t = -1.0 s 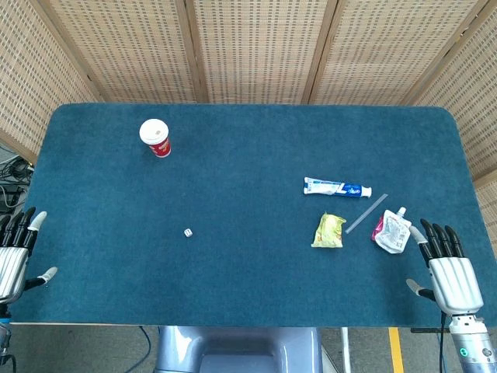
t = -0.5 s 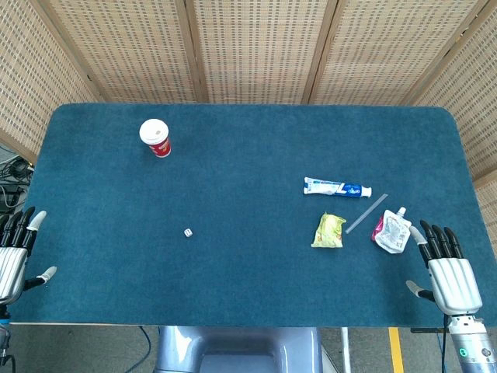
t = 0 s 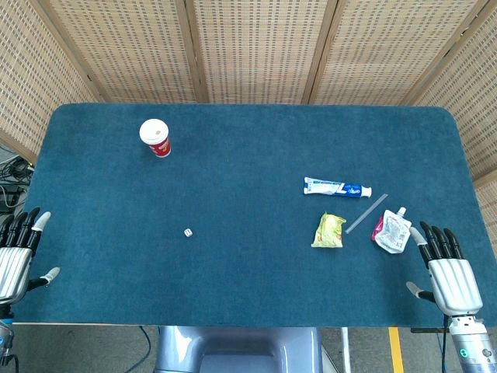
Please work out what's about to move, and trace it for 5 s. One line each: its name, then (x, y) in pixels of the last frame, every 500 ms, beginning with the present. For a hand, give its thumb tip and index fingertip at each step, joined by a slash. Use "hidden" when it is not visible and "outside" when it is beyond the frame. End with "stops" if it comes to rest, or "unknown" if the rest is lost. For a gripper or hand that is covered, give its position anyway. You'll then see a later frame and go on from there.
small white die: (188, 232) (188, 232) (188, 232) (188, 232) (188, 232) (188, 232) (188, 232) (188, 232) hidden hidden (211, 205)
left robot hand: (58, 269)/(49, 213) (82, 251)/(85, 211) (139, 245)/(154, 218) (157, 240)/(172, 221) (173, 235)/(187, 221) (185, 234)/(196, 223) (186, 237)/(196, 228) (187, 237)/(194, 230) (189, 233)/(194, 227) (195, 218)/(204, 206) (194, 211)/(214, 183)
right robot hand: (408, 284)/(411, 228) (410, 281)/(415, 226) (414, 279)/(422, 224) (416, 278)/(425, 223) (420, 276)/(431, 221) (424, 273)/(437, 218) (426, 272)/(440, 217) stops

